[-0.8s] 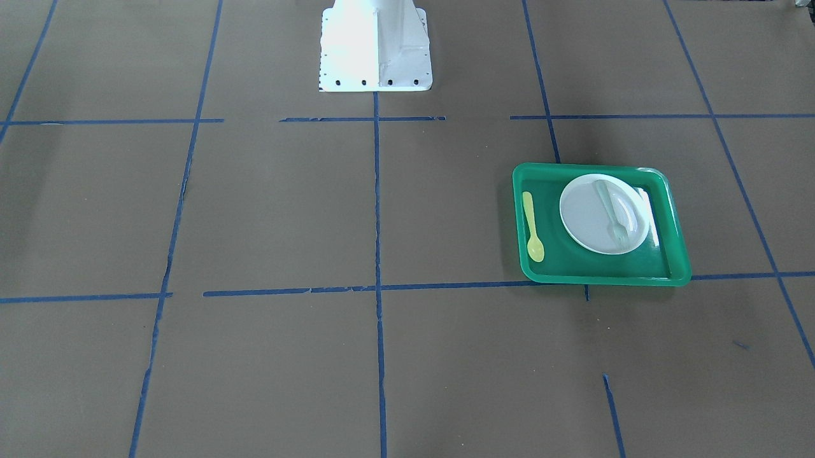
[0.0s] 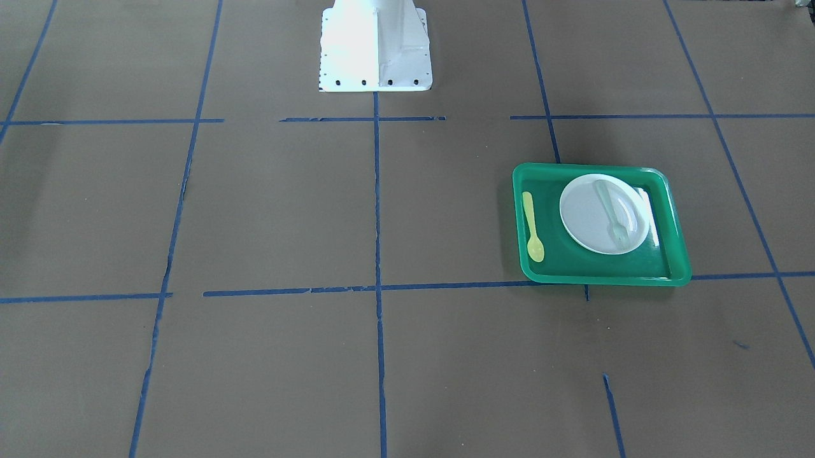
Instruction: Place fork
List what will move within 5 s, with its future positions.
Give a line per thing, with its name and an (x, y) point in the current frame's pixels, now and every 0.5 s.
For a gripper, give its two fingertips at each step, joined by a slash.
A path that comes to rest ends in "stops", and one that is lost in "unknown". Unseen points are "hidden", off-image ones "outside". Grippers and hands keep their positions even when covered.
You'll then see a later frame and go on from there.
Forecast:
robot's left gripper: outside (792, 179)/(741, 177) (695, 195)/(648, 196) (661, 217)/(618, 220) (646, 222)/(607, 224) (639, 226)/(604, 227) (630, 227)/(598, 228) (626, 229)/(598, 229) (625, 229)/(601, 229) (619, 229)/(608, 229) (620, 221)/(608, 220)

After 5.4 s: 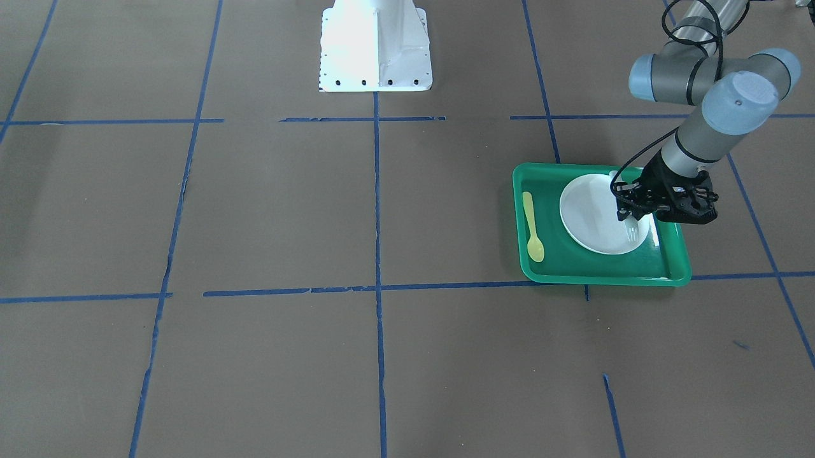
pale green plastic fork: (627, 210) (639, 218) (652, 226) (657, 231) (653, 232) stops
robot's left gripper: (631, 220)/(619, 219) (664, 232)/(652, 231) (672, 236)/(659, 235) (683, 234)/(655, 231) (737, 233)/(691, 224) outside/(792, 213) outside outside stops

